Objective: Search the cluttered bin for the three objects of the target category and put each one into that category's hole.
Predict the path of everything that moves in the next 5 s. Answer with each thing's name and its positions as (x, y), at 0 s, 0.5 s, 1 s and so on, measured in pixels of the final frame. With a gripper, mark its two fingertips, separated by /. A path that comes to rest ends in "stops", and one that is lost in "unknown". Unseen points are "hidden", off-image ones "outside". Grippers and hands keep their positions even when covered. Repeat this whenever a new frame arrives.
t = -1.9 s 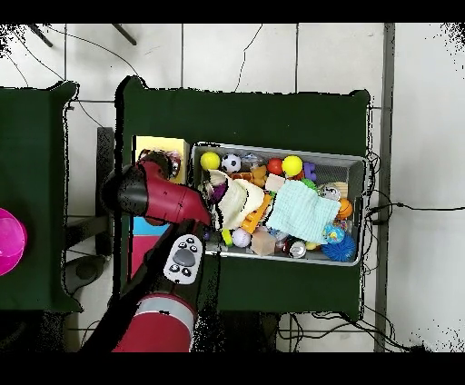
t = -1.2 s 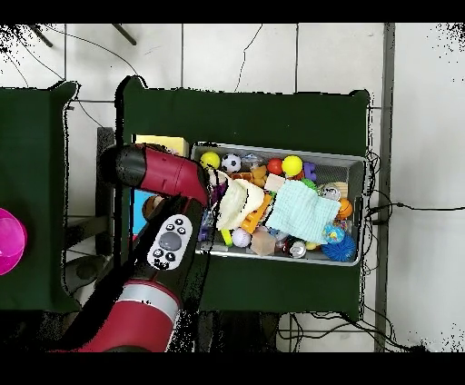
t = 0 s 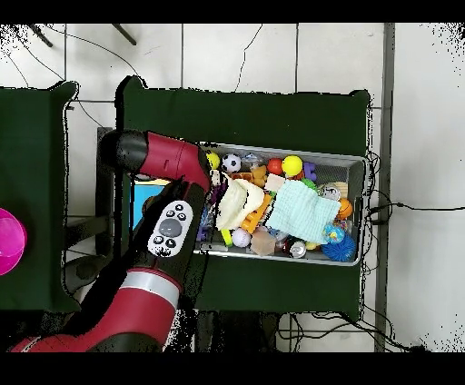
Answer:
gripper: (167, 157)/(167, 157) (167, 158)/(167, 158) (166, 156)/(166, 156) (160, 152)/(160, 152) (152, 146)/(152, 146) (147, 144)/(147, 144) (150, 156)/(150, 156) (155, 162)/(155, 162) (161, 162)/(161, 162) (166, 167)/(166, 167) (163, 166)/(163, 166)

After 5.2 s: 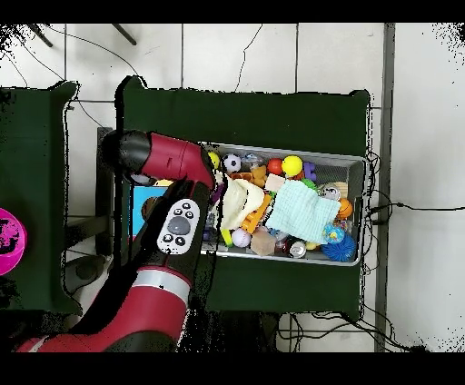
gripper: (163, 166)/(163, 166) (158, 170)/(158, 170) (154, 163)/(154, 163) (168, 144)/(168, 144) (221, 139)/(221, 139) (281, 148)/(281, 148) (297, 157)/(297, 157) (294, 159)/(297, 159) (286, 158)/(302, 160) (288, 162)/(303, 164) (293, 171)/(307, 172)

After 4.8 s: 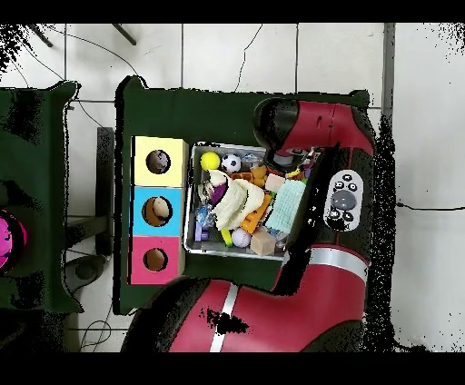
light blue cloth: (303, 212) (303, 212) (302, 213) (299, 212) (281, 204) (242, 190) (209, 182) (200, 179) stops
yellow ball: (292, 165) hidden hidden hidden hidden hidden (297, 177) stops
green spiky ball: (306, 190) (306, 190) hidden hidden hidden (196, 161) (258, 190) (285, 202) stops
gripper: (289, 165)/(303, 167) (294, 177)/(307, 178) (296, 188)/(296, 188) (295, 187)/(295, 187) (279, 181)/(279, 181) (239, 171)/(239, 171) (197, 166)/(197, 166) (186, 163)/(186, 163) (189, 160)/(189, 160) stops

